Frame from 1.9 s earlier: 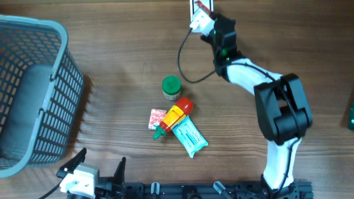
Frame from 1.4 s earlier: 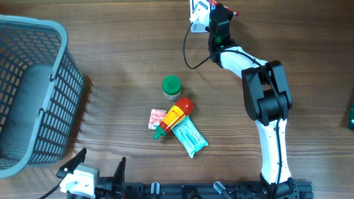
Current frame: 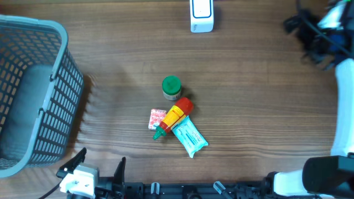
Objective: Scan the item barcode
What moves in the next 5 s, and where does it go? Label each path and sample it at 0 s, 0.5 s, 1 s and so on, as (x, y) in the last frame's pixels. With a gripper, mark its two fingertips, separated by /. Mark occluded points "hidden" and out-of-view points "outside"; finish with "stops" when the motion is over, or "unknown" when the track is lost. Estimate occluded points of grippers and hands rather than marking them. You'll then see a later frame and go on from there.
red and yellow sauce bottle: (174, 117) (177, 120) (180, 124) (182, 126) (183, 126) (184, 125) (184, 126) (183, 130) (183, 133) (183, 136) (184, 124)
teal wipes pack: (190, 136) (195, 139) (200, 142) (203, 144) (204, 145) (206, 145) (207, 147) (207, 149) stops
robot's right gripper: (282, 25)/(302, 46) (177, 97)/(205, 103) (176, 110)/(196, 115) (185, 108)/(200, 112) (196, 106)/(207, 118) (191, 101)/(210, 120) (197, 116)/(213, 129) (190, 98)/(211, 110) (185, 110)/(198, 128) (186, 126)/(197, 137) (191, 107)/(201, 121)

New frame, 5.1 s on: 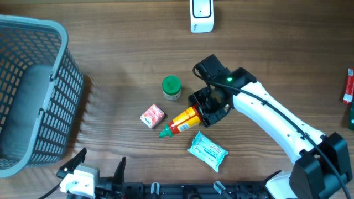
red and yellow sauce bottle: (184, 121) (180, 118) (195, 57) (200, 6) (226, 11) (324, 68) (344, 81) stops
robot's right gripper: (191, 108)/(200, 123) (184, 109)/(192, 125) (205, 32)/(213, 45) outside outside outside outside (201, 49)/(226, 63) (160, 58)/(187, 60) (162, 55)/(189, 51) (161, 82)/(184, 74)

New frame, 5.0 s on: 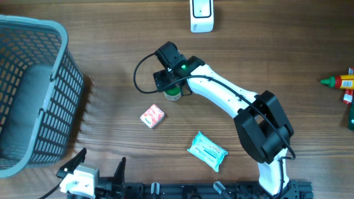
jar with green lid: (171, 88) (173, 89) (176, 93) (176, 101) (175, 108) (175, 112) (181, 108) (190, 101) (206, 85) (221, 62) hidden
robot's right gripper: (161, 82)/(184, 74) (161, 93)/(183, 86) (169, 94)/(184, 89) (178, 105)/(195, 107) (174, 115)/(192, 117) (162, 110)/(179, 114) (171, 105)/(188, 109) (179, 97)/(196, 102) (196, 78)/(214, 81) (213, 55)/(232, 60) (212, 49)/(230, 54)

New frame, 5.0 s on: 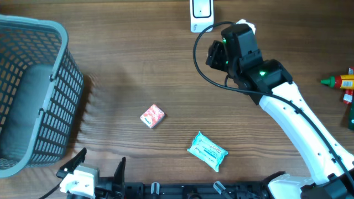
red and yellow sauce bottle: (344, 82) (344, 82) (344, 82) (344, 82) (344, 82) (346, 86) (348, 90) stops
jar with green lid: hidden hidden (207, 7) (202, 4) (291, 45) (332, 65) (335, 68) stops
robot's right gripper: (212, 49)/(230, 54) (201, 30)/(219, 31) (200, 3)/(217, 3) (195, 1)/(210, 0) (317, 26)/(332, 35) (326, 61)/(346, 78) (246, 43)/(270, 58) (179, 95)/(205, 99) (181, 126)/(209, 121) (192, 162)/(211, 155) (199, 160)/(211, 155)

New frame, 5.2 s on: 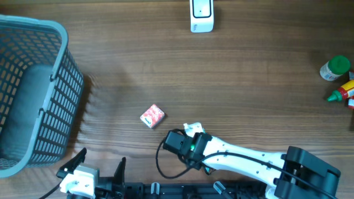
teal wipes pack: (205, 150) (207, 138) (208, 136) (189, 134) (167, 134) (159, 134) (159, 130) (164, 118) (171, 100) (189, 57) (209, 15)
robot's right gripper: (200, 155)/(200, 155) (200, 125)/(214, 125) (194, 139)/(209, 136) (190, 135)/(191, 135) (162, 137)/(161, 137) (160, 136)/(159, 135) (160, 136)/(159, 135) (160, 134)/(160, 133) (171, 101)/(172, 101) (187, 66)/(188, 65) (208, 20)/(209, 19)

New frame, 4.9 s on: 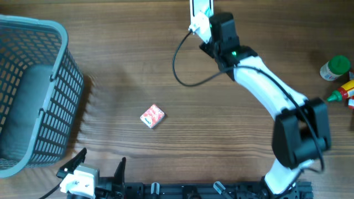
jar with green lid: (335, 68) (335, 68) (335, 68) (335, 70) (336, 80) stops
teal wipes pack: (206, 15) (220, 11) (246, 16) (314, 49) (338, 58) stops
small pink tissue pack: (152, 116) (152, 116) (152, 116) (152, 116) (152, 116) (152, 116) (152, 116) (153, 117) (155, 121) (174, 123) (205, 123)
robot's right gripper: (210, 31)/(211, 30) (215, 9)/(215, 8) (242, 13)/(242, 12) (318, 46)/(320, 47) outside/(335, 10) (181, 65)/(206, 69) (152, 112)/(168, 113) (150, 116)/(161, 119) (156, 120)/(157, 120) (189, 127)/(189, 127) (207, 125)/(207, 125)

